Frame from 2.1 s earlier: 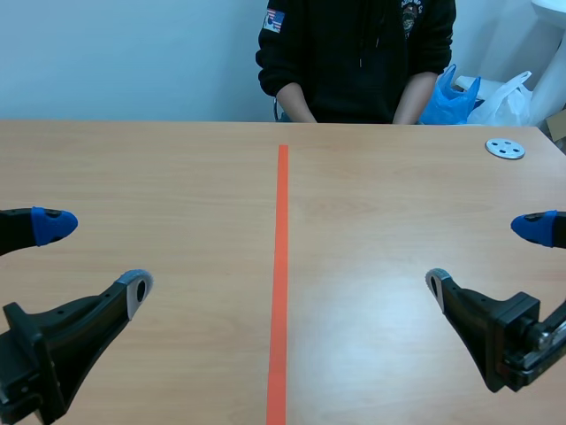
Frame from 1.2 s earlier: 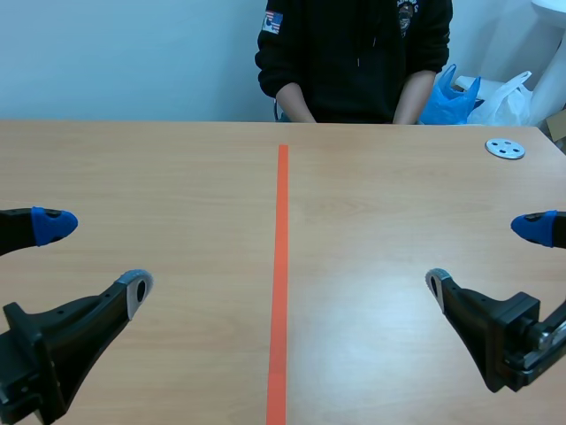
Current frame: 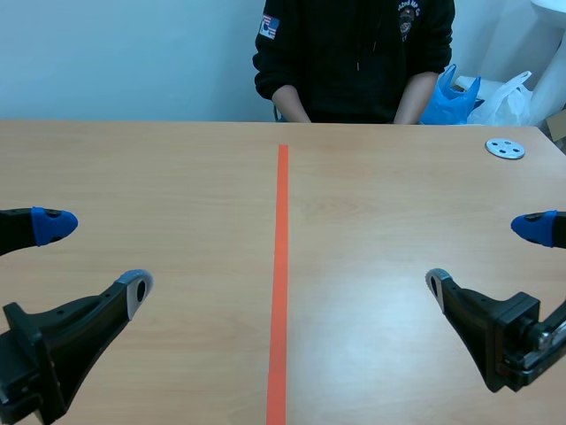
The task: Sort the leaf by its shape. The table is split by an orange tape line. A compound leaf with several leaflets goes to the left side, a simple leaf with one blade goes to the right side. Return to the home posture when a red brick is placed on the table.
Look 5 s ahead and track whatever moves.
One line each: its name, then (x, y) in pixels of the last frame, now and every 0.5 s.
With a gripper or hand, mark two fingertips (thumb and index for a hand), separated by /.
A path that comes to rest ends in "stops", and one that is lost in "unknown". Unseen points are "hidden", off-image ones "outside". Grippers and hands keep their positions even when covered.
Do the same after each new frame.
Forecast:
white card with leafy sprig: hidden (329, 90) (270, 252) (277, 261) (277, 261) (277, 261) (277, 261) (277, 261) (276, 261) (271, 258) (361, 209)
hand on the left: outside (318, 94)/(325, 110) (295, 243)/(249, 255) (320, 236)/(249, 247) (308, 182)/(265, 193) (297, 129)/(281, 139) (294, 118)/(285, 128) stops
robot's right gripper: (439, 273)/(518, 227) (439, 273)/(518, 227) (439, 272)/(518, 226) (439, 272)/(518, 226) (439, 273)/(518, 227) (417, 251)/(493, 209) (347, 276)/(406, 237) (259, 282)/(313, 243) (261, 274)/(288, 253) (272, 262)/(275, 259) (303, 198)/(308, 196)

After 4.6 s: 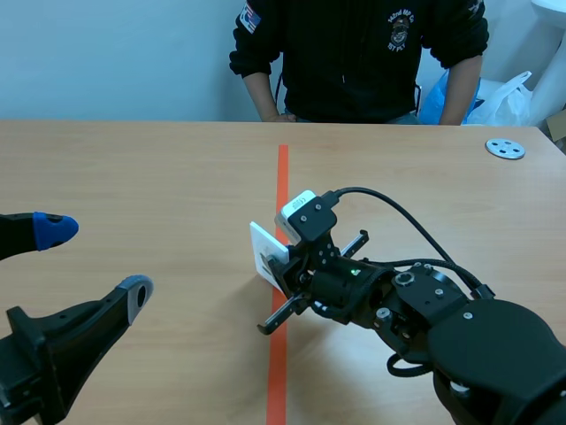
white card with leafy sprig: (271, 258) (383, 197) (473, 156) (472, 192) (466, 206) (462, 210) stops
white card with fern frond: hidden hidden hidden hidden hidden hidden (486, 124) (486, 126) (418, 127) (373, 126) (350, 84)
hand on the left: (294, 118)/(285, 128) (298, 118)/(289, 128) (302, 119)/(293, 129) (306, 120)/(296, 130) (306, 120)/(297, 131) (307, 121)/(297, 131) (306, 121)/(297, 131) (303, 121)/(294, 131) (323, 122)/(314, 130) (338, 124)/(329, 132) (339, 93)/(342, 104)
hand on the right: outside outside (474, 115)/(485, 114) (427, 121)/(434, 121) (433, 121)/(442, 122) (448, 121)/(458, 122) (482, 118)/(492, 118) (483, 123)/(492, 124) (421, 120)/(420, 122) (380, 117)/(373, 118) outside
robot's right gripper: (271, 259)/(274, 256) (332, 177)/(337, 175) (470, 160)/(475, 159) (472, 191)/(476, 191) (465, 204)/(477, 204) (463, 168)/(515, 172) (427, 188)/(497, 174) (430, 231)/(510, 197) (434, 259)/(512, 224) stops

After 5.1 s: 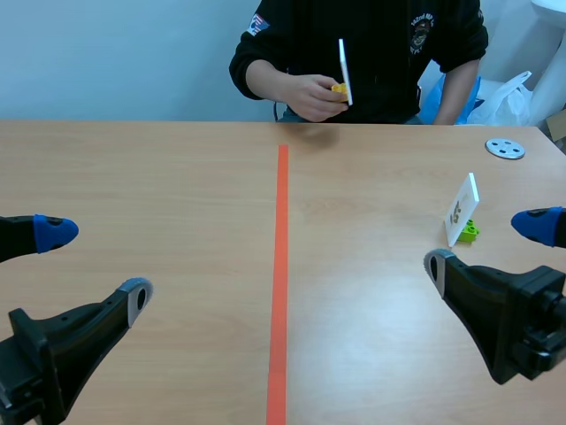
white card with fern frond: (345, 73) (287, 223) (276, 261) (276, 263) (276, 263) (276, 263) (276, 263) (274, 263) (275, 254) (356, 203) (472, 183)
hand on the left: (340, 85)/(346, 97) (306, 224)/(268, 238) (319, 220)/(255, 233) (303, 139)/(283, 151) outside outside outside outside outside outside outside
robot's right gripper: (437, 256)/(516, 223) (437, 256)/(516, 223) (437, 256)/(516, 223) (437, 261)/(518, 223) (367, 271)/(427, 238) (288, 283)/(336, 241) (225, 296)/(275, 248) (252, 289)/(277, 264) (263, 277)/(267, 273) (324, 205)/(329, 202) (474, 185)/(480, 184)

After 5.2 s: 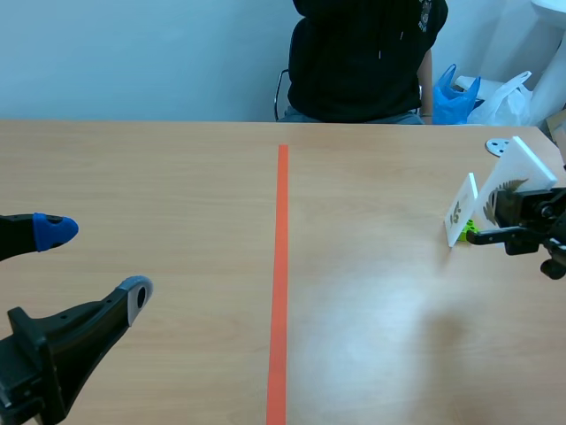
white card with fern frond: (513, 189) (506, 228) (473, 238) (457, 242) stops
hand on the left: outside (334, 116)/(321, 125) outside outside (316, 124)/(307, 136) (319, 122)/(311, 134) (319, 122)/(310, 134) (322, 124)/(313, 136) (331, 126)/(322, 136) (344, 120)/(338, 130) (335, 119)/(331, 135)
hand on the right: outside outside outside (456, 128)/(468, 128) (455, 125)/(467, 124) outside outside outside (468, 125)/(476, 127) (397, 123)/(395, 129) (402, 124)/(405, 130)
robot's right gripper: (498, 195)/(505, 194) (496, 231)/(502, 232) (459, 237)/(465, 237) (448, 248)/(454, 248) (451, 244)/(464, 244) (444, 235)/(484, 235) (459, 165)/(518, 160) (453, 203)/(540, 181) (431, 233)/(521, 200) (428, 240)/(516, 205) (428, 239)/(516, 204)

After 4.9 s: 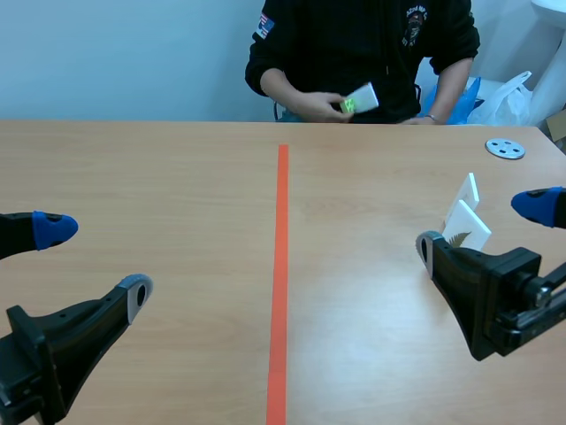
white card with maple leaf: (360, 99) (272, 205) (274, 229) (277, 253) (277, 253) (277, 253) (277, 253) (277, 253) (277, 253) (278, 251) (281, 247)
hand on the left: (346, 99)/(351, 114) (293, 200)/(253, 217) (301, 161)/(277, 170) (310, 122)/(301, 123) outside outside outside outside outside (311, 124)/(301, 133) (310, 123)/(300, 133)
robot's left gripper: (76, 233)/(141, 277) (76, 233)/(141, 277) (76, 233)/(141, 277) (76, 233)/(141, 277) (76, 233)/(141, 277) (116, 204)/(177, 247) (194, 227)/(243, 259) (254, 221)/(298, 255) (280, 242)/(320, 278) (283, 251)/(317, 279) (283, 244)/(300, 256)
robot's right gripper: (428, 239)/(516, 204) (428, 239)/(516, 205) (428, 239)/(516, 205) (428, 239)/(516, 205) (428, 239)/(516, 205) (428, 239)/(516, 205) (434, 237)/(522, 203) (466, 220)/(560, 186) (466, 220)/(560, 185) (466, 216)/(559, 185) (466, 213)/(558, 185)

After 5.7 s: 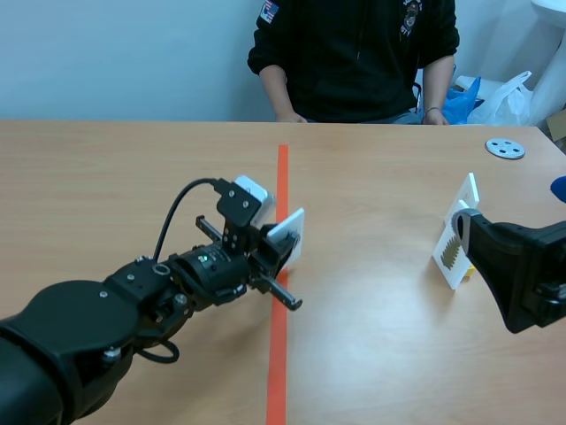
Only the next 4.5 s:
white card with maple leaf: (286, 241) (197, 160) (115, 166) (81, 193) (76, 210) (80, 215) stops
hand on the left: (307, 122)/(298, 133) (308, 122)/(298, 133) (308, 122)/(298, 133) (308, 122)/(298, 133) (308, 122)/(298, 133) outside outside outside outside (350, 66)/(363, 83)
robot's left gripper: (293, 233)/(294, 234) (202, 139)/(203, 139) (107, 178)/(108, 178) (87, 190)/(87, 190) (73, 201)/(79, 200) (38, 188)/(83, 183) (81, 130)/(131, 140) (136, 185)/(190, 209) (127, 233)/(205, 267) (126, 221)/(207, 248)
robot's right gripper: (466, 215)/(557, 187) (482, 206)/outside (482, 207)/outside (482, 209)/outside (481, 211)/outside (481, 211)/outside (481, 211)/outside (481, 211)/outside (472, 219)/(562, 189) (468, 223)/(556, 193)

